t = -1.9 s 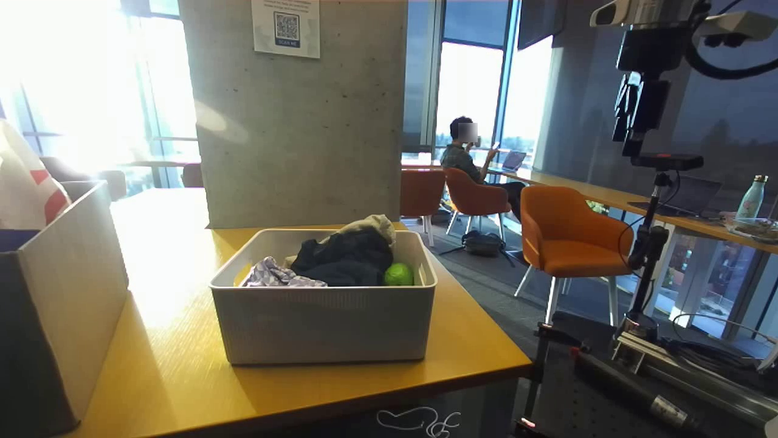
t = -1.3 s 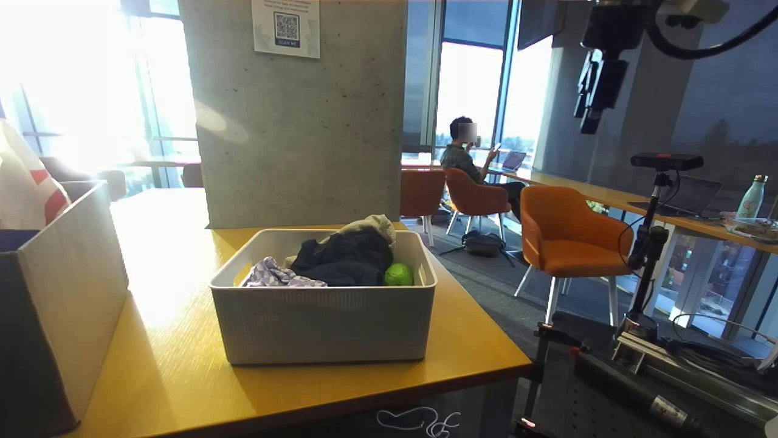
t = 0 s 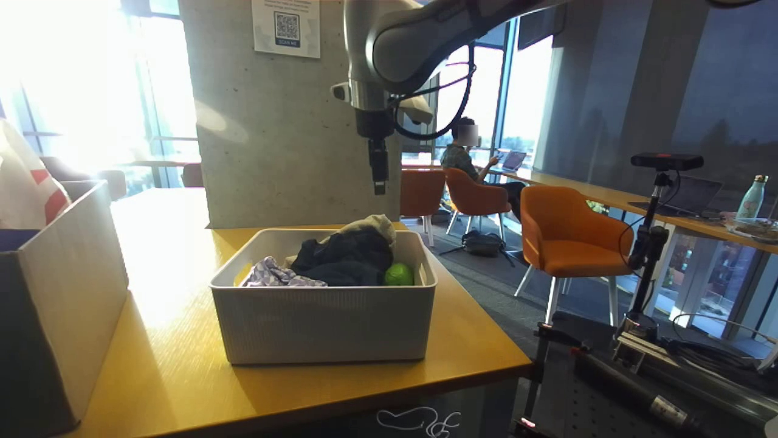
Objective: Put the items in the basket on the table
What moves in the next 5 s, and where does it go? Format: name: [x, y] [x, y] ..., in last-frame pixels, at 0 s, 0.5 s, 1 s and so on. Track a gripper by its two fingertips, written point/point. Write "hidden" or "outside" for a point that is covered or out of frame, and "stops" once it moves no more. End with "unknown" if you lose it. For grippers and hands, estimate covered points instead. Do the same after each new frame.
dark navy garment: [344, 263] [344, 263] [344, 263] [344, 263] [344, 263] [344, 256] [343, 246] [353, 231] [402, 200] [451, 169] [459, 162]
gripper: [378, 174]/[380, 193] [346, 204]/[355, 223] [339, 221]/[355, 235] [338, 234]/[357, 245] [343, 243]/[352, 247] [347, 241]/[348, 241] [344, 211]/[345, 212] [349, 152]/[350, 153] [391, 86]/[391, 86] [458, 52]/[458, 53] [466, 89]/[466, 90]

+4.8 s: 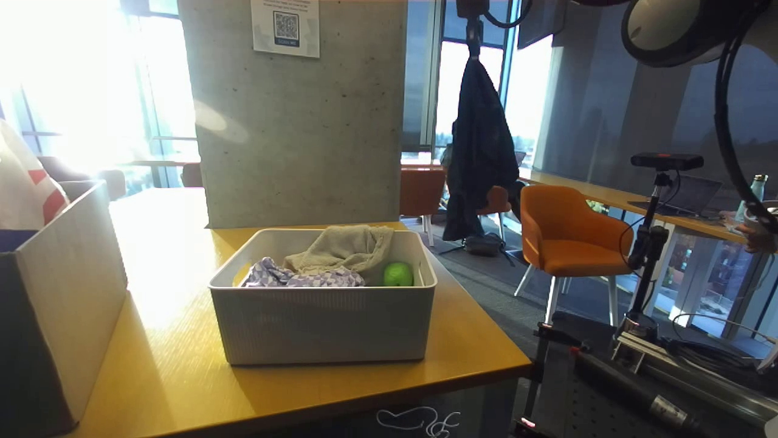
dark navy garment: [480, 151] [430, 178] [402, 184] [403, 206] [391, 221] [387, 229] stops
gripper: [477, 69]/[477, 70] [435, 104]/[435, 104] [411, 113]/[411, 113] [406, 150]/[406, 151] [393, 177]/[394, 179] [390, 168]/[392, 178] [373, 160]/[378, 173] [345, 175]/[357, 187] [345, 178]/[357, 191] [320, 197]/[335, 212] [275, 241]/[298, 260]

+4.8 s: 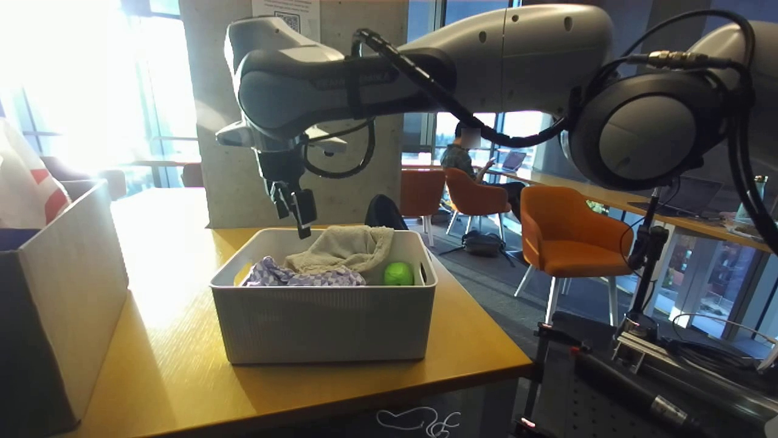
purple patterned garment: [295, 285] [296, 285] [296, 288] [295, 282] [293, 260] [297, 237] [306, 218] [291, 220] [264, 227] [224, 234] [217, 269]
gripper: [286, 218]/[306, 236] [271, 274]/[297, 293] [270, 286]/[286, 297] [267, 275]/[270, 277] [272, 221]/[274, 223] [292, 161]/[294, 162] [298, 123]/[299, 125] [285, 126]/[287, 128] [251, 154]/[254, 155] [198, 180]/[203, 181] [147, 180]/[155, 180]

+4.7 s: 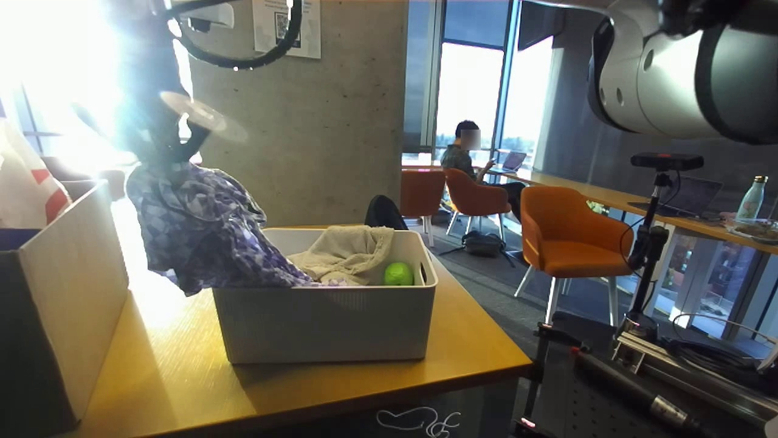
purple patterned garment: [204, 236] [228, 298] [244, 347] [241, 355] stops
gripper: [175, 181]/[181, 182] [133, 182]/[145, 183] [109, 173]/[173, 179] [176, 149]/[241, 160] [240, 167]/[287, 177] [264, 208]/[302, 219] [271, 237]/[303, 250] [277, 259]/[309, 273] [287, 270]/[317, 283] [291, 282]/[323, 292] [298, 290]/[324, 297]

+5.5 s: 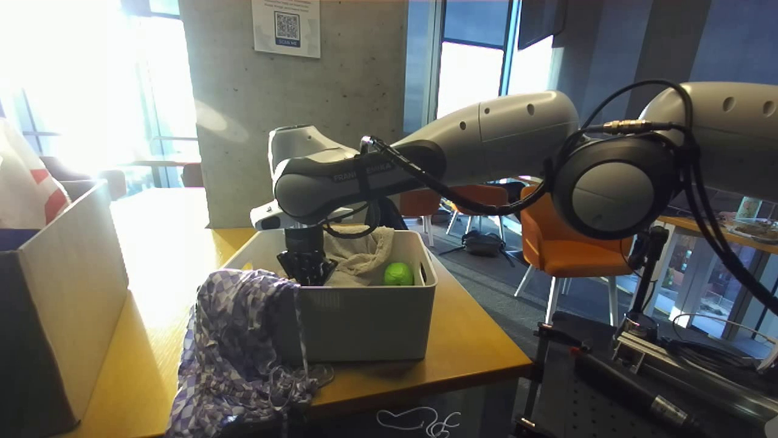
cream knit cloth: [346, 259] [346, 257] [345, 255] [346, 249] [353, 256] [366, 281] stops
peach garment: [301, 291] [299, 289] [297, 287] [294, 276] [298, 272] [311, 283] [311, 283] [311, 284] [311, 287] [310, 284] [307, 275]
gripper: [308, 294]/[317, 297] [311, 295]/[313, 296] [303, 278]/[305, 279] [292, 232]/[293, 233] [321, 250]/[322, 251] [317, 265]/[324, 273] [327, 245]/[335, 257] [331, 253]/[338, 267] [318, 271]/[328, 287] [321, 283]/[327, 290] [319, 287]/[320, 288]

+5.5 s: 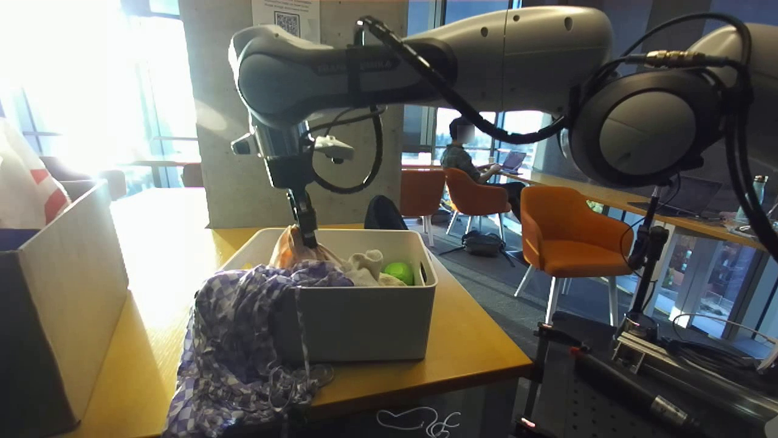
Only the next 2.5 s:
peach garment: [304, 266] [295, 220] [289, 187] [295, 241] [301, 295] [306, 338]
gripper: [313, 245]/[313, 247] [304, 165]/[304, 166] [310, 91]/[309, 91] [329, 47]/[327, 47] [327, 56]/[325, 56] [337, 77]/[319, 78]

